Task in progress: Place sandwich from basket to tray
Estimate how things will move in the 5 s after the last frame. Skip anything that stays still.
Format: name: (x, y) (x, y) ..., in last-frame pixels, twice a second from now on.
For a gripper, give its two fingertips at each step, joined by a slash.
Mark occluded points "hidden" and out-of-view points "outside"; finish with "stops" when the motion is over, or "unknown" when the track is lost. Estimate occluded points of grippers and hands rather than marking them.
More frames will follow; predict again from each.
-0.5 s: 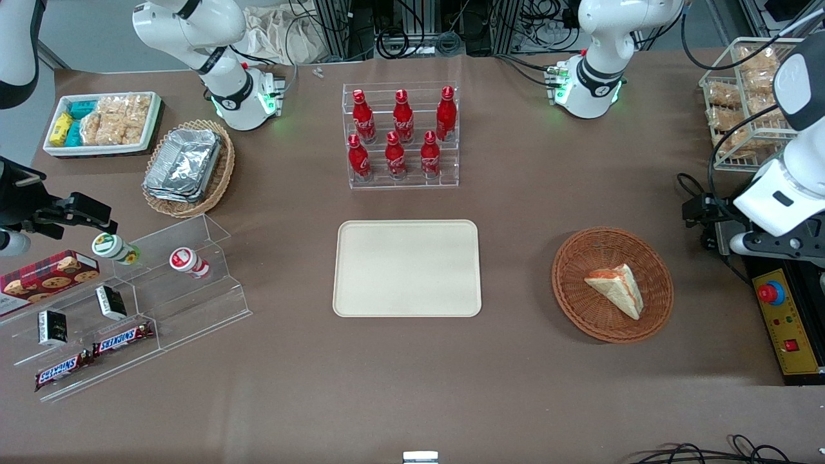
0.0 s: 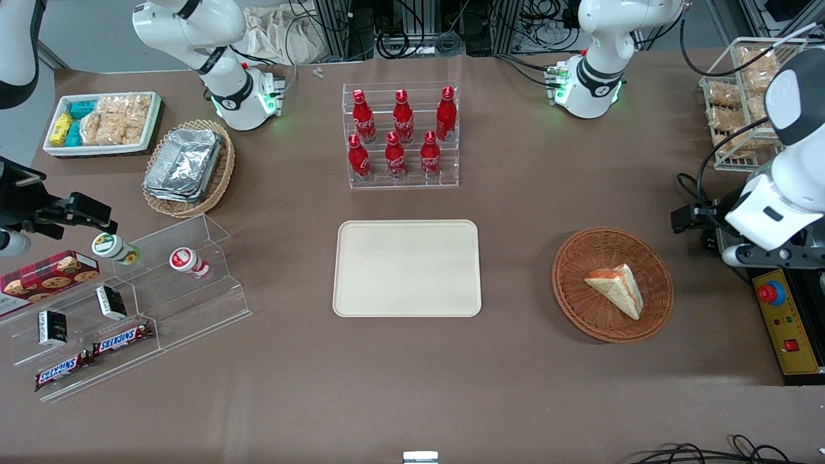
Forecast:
triangular sandwich: (617, 287) (617, 287) (617, 287) (617, 287) (617, 287) (617, 288) (623, 289) (652, 280) (605, 265) hidden hidden
gripper: (676, 236)/(726, 236) (644, 271)/(684, 257) (625, 290)/(653, 268) (619, 293)/(644, 270) (615, 294)/(640, 271) (609, 298)/(628, 278) (614, 297)/(622, 288) (653, 286)/(659, 279) (612, 264)/(620, 259) (511, 256)/(520, 253) (464, 259)/(472, 259)

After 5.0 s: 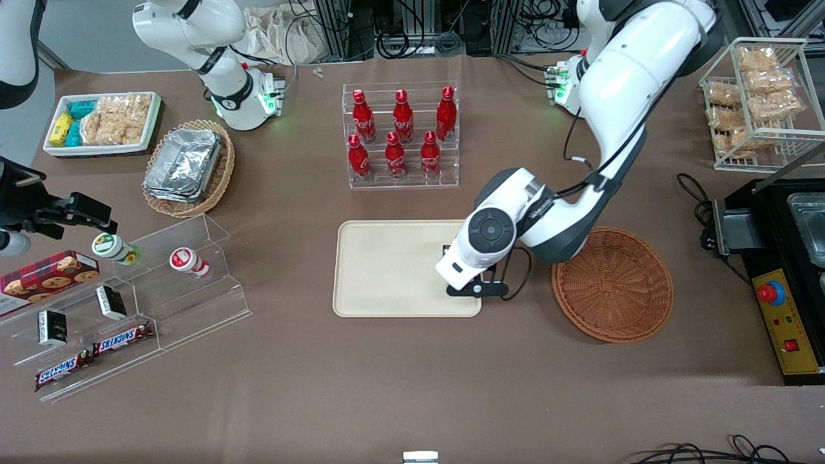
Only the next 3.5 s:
gripper: (465, 259)/(473, 259) (453, 254)/(460, 255) (446, 253)/(467, 254) (459, 270)/(495, 268) (519, 278)/(560, 268) (573, 279)/(614, 263) (626, 288)/(665, 266) (641, 260)/(685, 247)

